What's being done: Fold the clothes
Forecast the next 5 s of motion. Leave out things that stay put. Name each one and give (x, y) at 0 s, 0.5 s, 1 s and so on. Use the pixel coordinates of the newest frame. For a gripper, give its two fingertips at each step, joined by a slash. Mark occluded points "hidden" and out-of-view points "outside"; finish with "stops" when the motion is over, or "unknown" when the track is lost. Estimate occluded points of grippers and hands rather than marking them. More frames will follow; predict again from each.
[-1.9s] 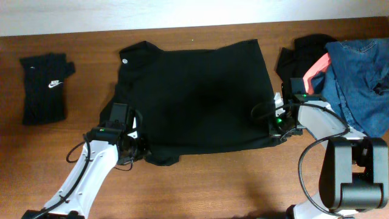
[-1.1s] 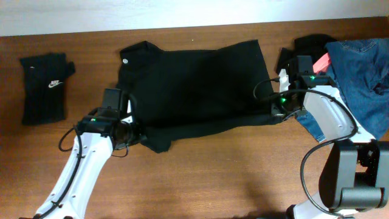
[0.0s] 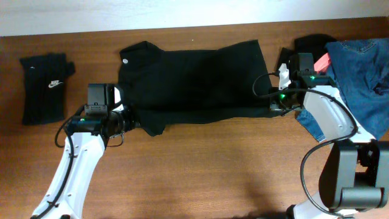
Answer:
robot's left gripper: (135, 116)/(135, 116) (135, 116)/(135, 116) (137, 113)/(137, 113) (135, 110)/(135, 110) (132, 110)/(135, 109) (120, 110)/(144, 97) (139, 102)/(139, 102) (151, 108)/(151, 108) (147, 110)/(147, 110) (144, 123)/(144, 123) (136, 130)/(136, 130)
robot's right gripper: (274, 104)/(274, 104) (274, 105)/(274, 105) (274, 103)/(274, 103) (271, 104)/(271, 104) (270, 101)/(271, 101) (259, 98)/(284, 101) (273, 97)/(273, 97) (260, 95)/(261, 95) (257, 106)/(257, 106) (258, 109)/(258, 109) (257, 112)/(257, 112)

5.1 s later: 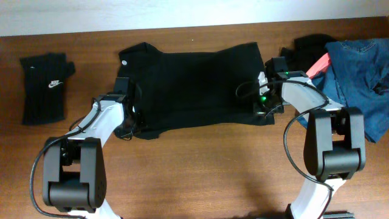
black t-shirt: (192, 90) (187, 99) (185, 102) stops
robot's left gripper: (136, 130)/(136, 130) (134, 140)/(134, 140) (131, 135)/(131, 135) (130, 136)/(132, 135) (121, 148)/(133, 143) (132, 158)/(143, 152) (133, 157)/(143, 151) (133, 154)/(142, 149) (140, 147)/(141, 146) (139, 130)/(140, 129) (137, 143)/(143, 140)
robot's right gripper: (257, 114)/(257, 114) (248, 125)/(248, 125) (247, 129)/(247, 129) (248, 125)/(250, 125) (231, 113)/(252, 115) stops

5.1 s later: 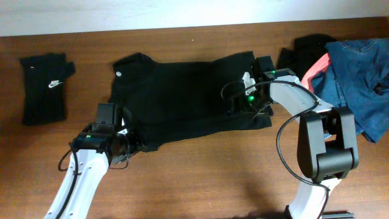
robot's left gripper: (132, 148)/(146, 140) (132, 153)/(147, 143) (132, 154)/(145, 145) (134, 153)/(144, 145) (134, 150)/(144, 142) (141, 143)/(141, 143) (143, 136)/(143, 136) (142, 126)/(142, 126) (138, 113)/(138, 113) (134, 108)/(134, 108) (129, 106)/(143, 97)

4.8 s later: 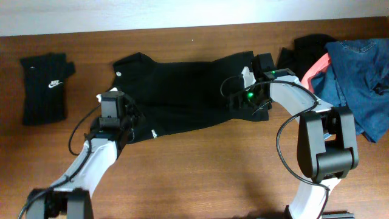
robot's left gripper: (136, 107)/(136, 107) (128, 98)/(143, 89) (134, 108)/(134, 108) (135, 118)/(135, 118) (138, 113)/(138, 113) (139, 106)/(139, 106) (137, 90)/(137, 90) (146, 108)/(146, 108) (145, 118)/(145, 118) (144, 110)/(144, 110) (145, 98)/(145, 98)

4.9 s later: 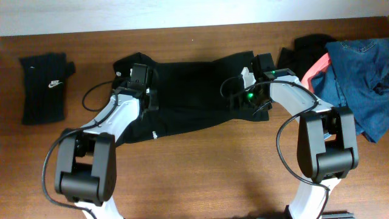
robot's left gripper: (145, 100)/(145, 100) (140, 80)/(142, 80) (132, 103)/(135, 102) (135, 110)/(137, 109) (129, 104)/(131, 104) (125, 97)/(128, 97) (133, 119)/(138, 118) (136, 133)/(140, 132) (132, 137)/(141, 135) (135, 136)/(142, 135) (135, 136)/(143, 135)
robot's right gripper: (228, 108)/(251, 107) (228, 108)/(251, 107) (228, 108)/(251, 107) (228, 108)/(251, 107) (228, 108)/(251, 107) (228, 108)/(251, 107) (228, 108)/(251, 107) (228, 110)/(251, 108) (243, 118)/(269, 115) (246, 122)/(272, 122) (245, 120)/(268, 124)

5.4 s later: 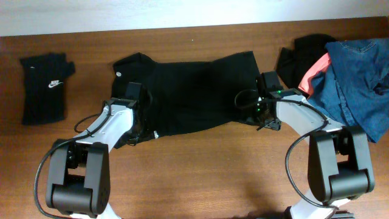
robot's right gripper: (244, 118)/(267, 124) (255, 122)/(255, 122) (256, 93)/(256, 93) (248, 86)/(268, 90) (252, 96)/(259, 97) (247, 105)/(248, 105) (246, 100)/(246, 100) (248, 91)/(255, 90) (256, 96)/(256, 96) (259, 95)/(259, 95) (258, 108)/(258, 108)

